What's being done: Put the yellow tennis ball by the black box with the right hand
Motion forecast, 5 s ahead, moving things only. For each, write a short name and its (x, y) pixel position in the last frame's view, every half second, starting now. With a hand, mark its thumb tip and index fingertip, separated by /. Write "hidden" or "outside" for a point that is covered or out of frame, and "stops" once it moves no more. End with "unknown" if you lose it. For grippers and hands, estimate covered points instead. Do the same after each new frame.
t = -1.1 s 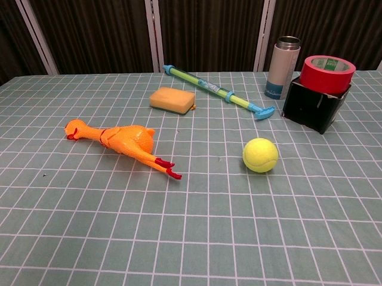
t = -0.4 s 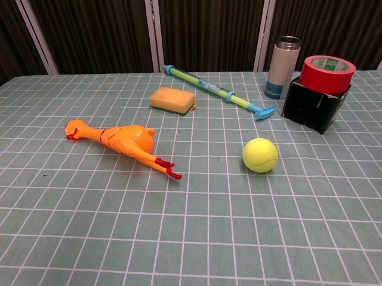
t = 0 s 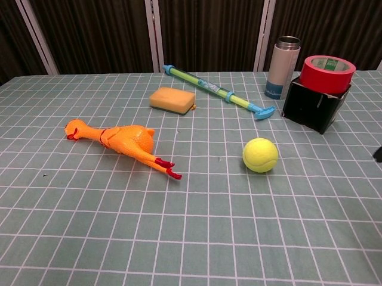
yellow tennis ball: (260, 155) (260, 155) (260, 155) (260, 155) (260, 155) (260, 154) (265, 151) (276, 144) (289, 141) (292, 140) (294, 139)
black five-fingered robot hand: outside (323, 199)/(290, 172) (262, 207)/(240, 177) (254, 179)/(229, 146) (251, 170)/(227, 142) (248, 167)/(226, 143) (251, 159)/(231, 136) (261, 151)/(243, 128) (281, 152)/(260, 128) (307, 155)/(283, 129) (310, 151)/(285, 125)

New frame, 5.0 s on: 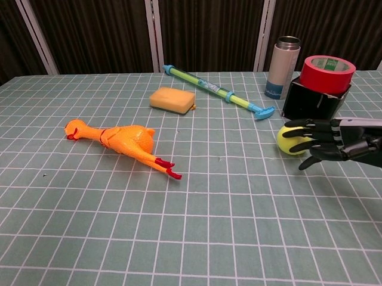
yellow tennis ball: (294, 139) (305, 133) (307, 123) (303, 111) (299, 113) (299, 114) (300, 113) (302, 110) (306, 107) stops
black five-fingered robot hand: (310, 151)/(285, 125) (313, 144)/(289, 120) (322, 140)/(299, 118) (334, 137)/(311, 117) (328, 128)/(306, 108) (324, 138)/(301, 118) (317, 125)/(297, 107) (314, 114)/(296, 97) (312, 110)/(294, 94) (311, 114)/(293, 95) (309, 126)/(290, 101)

